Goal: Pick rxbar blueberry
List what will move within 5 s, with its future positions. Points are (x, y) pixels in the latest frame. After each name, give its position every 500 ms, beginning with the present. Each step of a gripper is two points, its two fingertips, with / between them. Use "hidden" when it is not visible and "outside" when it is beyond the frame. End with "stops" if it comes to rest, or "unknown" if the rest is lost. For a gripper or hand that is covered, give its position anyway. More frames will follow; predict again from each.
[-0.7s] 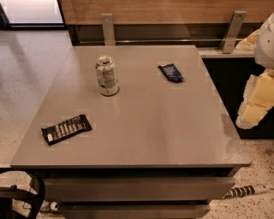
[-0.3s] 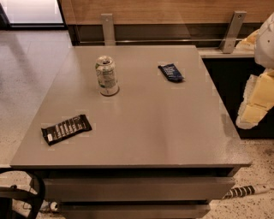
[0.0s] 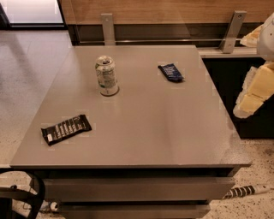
robot gripper: (238, 114)/(241, 42) (223, 88)/(247, 33) (209, 72)/(244, 30) (196, 61)/(237, 29) (183, 51)/(229, 28) (161, 59)/(202, 39) (147, 66)/(187, 49) (139, 71)/(178, 56) (141, 74)/(179, 59) (146, 75)/(182, 60) (149, 75)/(183, 60)

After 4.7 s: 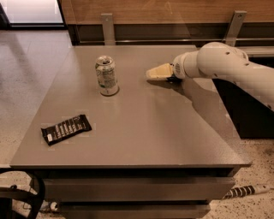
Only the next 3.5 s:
blue rxbar blueberry bar: (171, 73) (171, 73) (171, 73) (171, 73) (171, 73) (174, 67) (179, 50) (184, 39)
robot gripper: (148, 74)/(183, 60) (149, 75)/(183, 61) (150, 75)/(184, 61) (152, 74)/(184, 61) (157, 71)/(181, 63) (163, 64)/(178, 58) (167, 47)/(183, 42) (171, 36)/(188, 31)

